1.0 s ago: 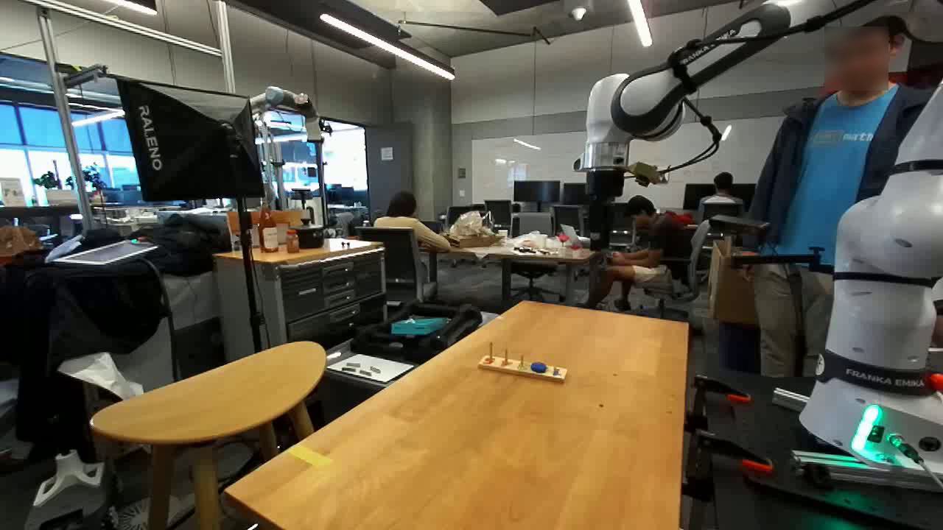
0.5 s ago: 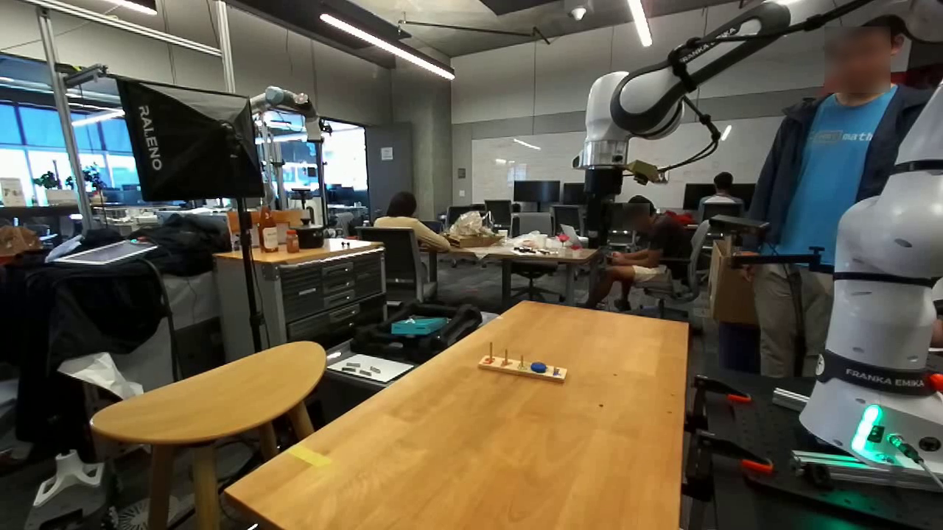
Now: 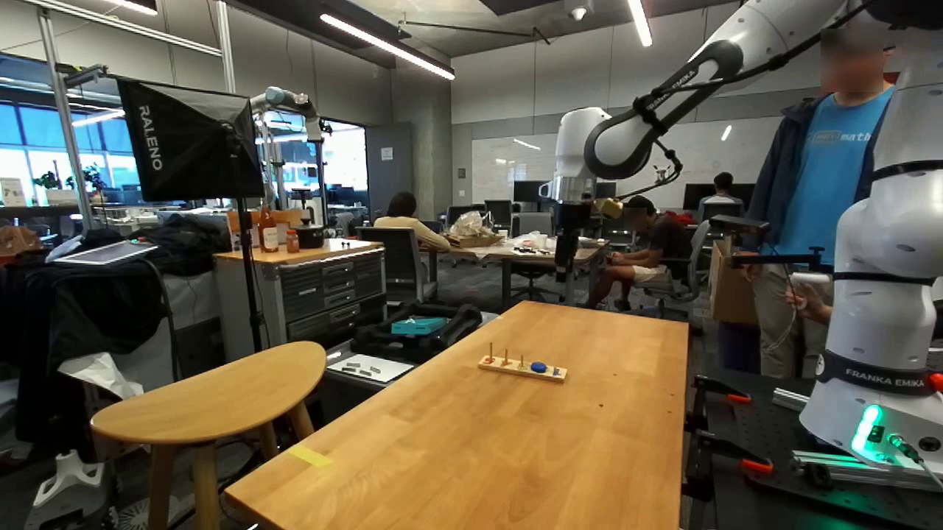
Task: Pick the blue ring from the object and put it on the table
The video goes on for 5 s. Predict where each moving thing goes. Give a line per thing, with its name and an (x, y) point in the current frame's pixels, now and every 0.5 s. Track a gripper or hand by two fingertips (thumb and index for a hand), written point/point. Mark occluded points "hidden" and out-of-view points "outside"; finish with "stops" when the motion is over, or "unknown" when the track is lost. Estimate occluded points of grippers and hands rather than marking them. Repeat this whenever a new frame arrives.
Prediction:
human hand: (797, 287)/(787, 297) (788, 315)/(775, 323) (782, 330)/(769, 340) (780, 332)/(767, 343) (778, 331)/(764, 342) (777, 329)/(763, 338) (776, 325)/(763, 334) (778, 316)/(763, 324) (781, 299)/(768, 307) (788, 302)/(774, 311) (782, 309)/(768, 318)
gripper: (567, 272)/(562, 282) (547, 305)/(540, 319) (552, 332)/(543, 347) (554, 347)/(546, 364) (548, 358)/(542, 374) (545, 365)/(541, 376) (543, 356)/(536, 373) (538, 361)/(534, 371) (533, 359)/(529, 367) (525, 348)/(520, 355) (538, 363)/(535, 370)

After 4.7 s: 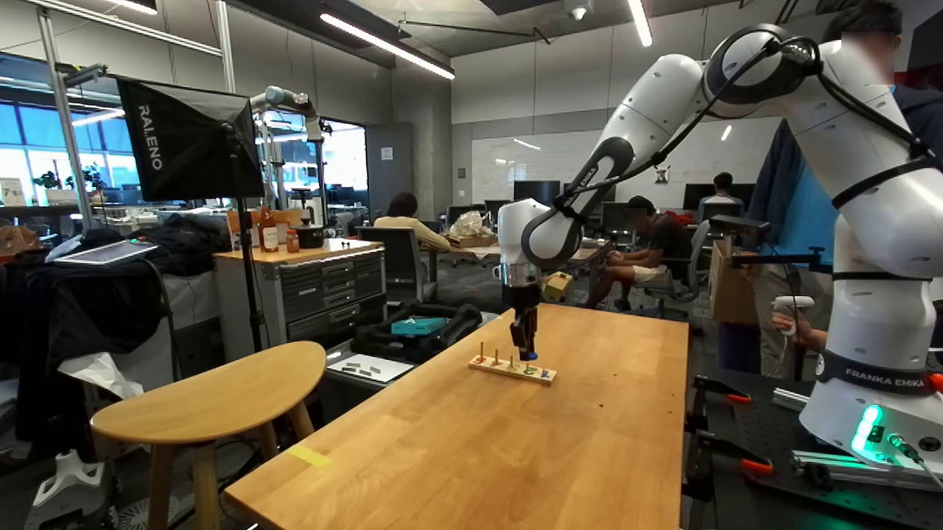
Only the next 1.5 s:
blue ring: (528, 356) (541, 385) stops
human hand: (787, 312)/(772, 321) (779, 307)/(764, 315) (782, 274)/(769, 283) (816, 246)/(804, 255)
gripper: (529, 352)/(525, 359) (544, 369)/(540, 379) (528, 352)/(520, 368) (512, 303)/(502, 316)

